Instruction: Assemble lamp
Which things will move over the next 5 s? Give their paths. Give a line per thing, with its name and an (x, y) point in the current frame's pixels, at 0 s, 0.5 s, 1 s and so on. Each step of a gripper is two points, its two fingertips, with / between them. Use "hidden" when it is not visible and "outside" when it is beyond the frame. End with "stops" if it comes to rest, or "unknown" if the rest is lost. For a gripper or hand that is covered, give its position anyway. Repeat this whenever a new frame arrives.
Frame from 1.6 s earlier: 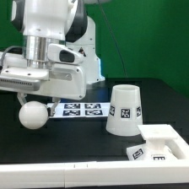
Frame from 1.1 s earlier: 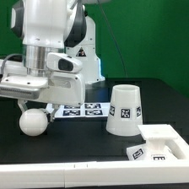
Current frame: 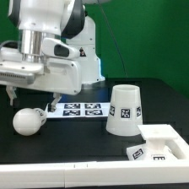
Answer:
gripper: (47, 113)/(17, 108) (47, 95)/(18, 90) (48, 96)/(30, 92) (34, 94)/(35, 92) (37, 94)/(58, 93) (28, 95)/(59, 94) (19, 97)/(53, 95) (16, 102)/(48, 100) (15, 107)/(47, 105) (19, 112)/(49, 110) (4, 102)/(36, 101)

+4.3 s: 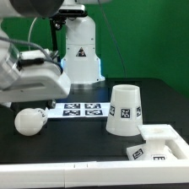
white lamp bulb: (31, 122) (31, 122) (31, 122) (31, 122) (30, 122) (31, 122) (38, 112) (47, 102) (60, 91) (89, 81) (119, 82)
gripper: (18, 110)/(48, 108) (16, 109)/(46, 107) (0, 105)/(33, 105) (11, 115)/(42, 116) (11, 116)/(42, 117) (16, 122)/(46, 123) (19, 122)/(44, 123) (36, 98)/(64, 96) (40, 91)/(70, 89) (71, 79)/(105, 76) (82, 78)/(117, 76)

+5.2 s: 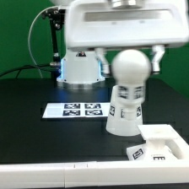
white lamp bulb: (131, 82) (142, 85) (152, 89) (160, 94) (159, 101) (159, 104) (159, 105) (159, 105) (159, 105) (156, 105) (162, 105)
gripper: (111, 76)/(146, 74) (125, 76)/(160, 74) (146, 79)/(180, 77) (144, 87)/(177, 85) (143, 98)/(176, 96) (141, 99)/(178, 97) (139, 96)/(179, 94) (137, 99)/(178, 97) (143, 99)/(178, 99) (139, 96)/(174, 102) (150, 95)/(168, 103)

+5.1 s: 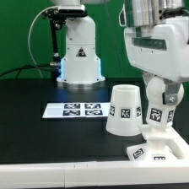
white lamp bulb: (163, 105) (161, 105) (161, 105) (162, 105) (162, 105) (161, 106) (161, 106) (161, 106) (160, 106) stops
gripper: (154, 95)/(169, 103) (146, 96)/(175, 103) (142, 98)/(182, 100) (147, 100)/(182, 98) (149, 99)/(183, 100) (157, 98)/(174, 102) (146, 100)/(179, 101) (139, 102)/(181, 99) (137, 102)/(180, 99) (142, 101)/(177, 101) (158, 98)/(175, 103)

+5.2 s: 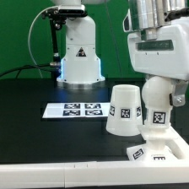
gripper: (158, 98)/(177, 104) (136, 99)/(176, 100) (139, 98)/(180, 97) (145, 96)/(179, 96) (142, 95)/(173, 99) (145, 94)/(169, 100) (135, 99)/(178, 100) (141, 100)/(184, 99) (145, 100)/(181, 100) (148, 98)/(174, 104) (150, 99)/(163, 103)

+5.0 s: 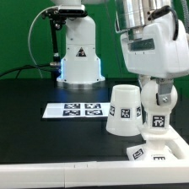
gripper: (150, 99)/(163, 103) (139, 101)/(174, 102) (138, 102)/(180, 101) (145, 103)/(178, 100) (146, 102)/(180, 103) (152, 102)/(170, 104) (148, 102)/(173, 104) (148, 102)/(174, 104) (142, 103)/(177, 104) (138, 100)/(182, 97) (140, 103)/(176, 97)

